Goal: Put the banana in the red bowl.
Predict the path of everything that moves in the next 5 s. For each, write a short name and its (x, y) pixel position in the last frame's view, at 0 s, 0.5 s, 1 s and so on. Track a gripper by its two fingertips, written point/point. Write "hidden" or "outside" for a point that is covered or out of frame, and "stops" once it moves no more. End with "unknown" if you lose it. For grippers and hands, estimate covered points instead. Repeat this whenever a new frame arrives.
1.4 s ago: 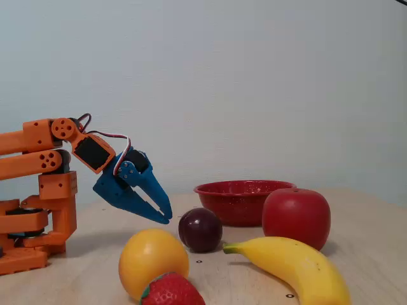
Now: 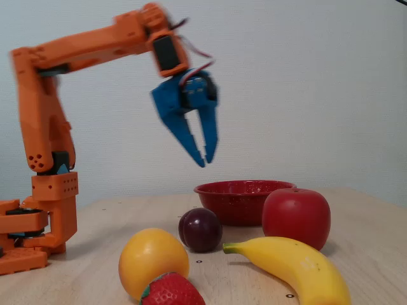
yellow banana: (301, 269) (301, 269) (300, 270) (293, 271) (279, 271) (261, 197) (245, 89) (230, 106) (227, 162) (254, 182) (258, 183)
blue gripper: (203, 166)/(210, 163) (226, 213)/(275, 197) (244, 259)/(320, 235) (252, 287)/(326, 266) (255, 285)/(316, 280) (246, 198)/(300, 202) (247, 101)/(270, 68) (233, 120)/(251, 95) (226, 173)/(248, 157) (226, 182)/(264, 156) (214, 87)/(224, 77)

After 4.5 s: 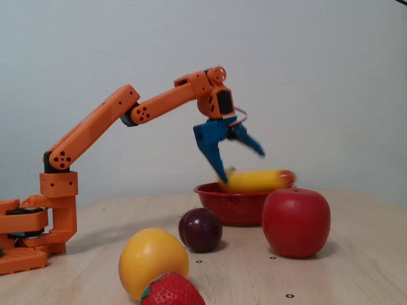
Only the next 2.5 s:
blue gripper: (226, 182)/(264, 156) (214, 87)/(224, 77) (188, 119)/(193, 112) (166, 188)/(170, 181) (166, 214)/(169, 208) (169, 223)/(172, 217)

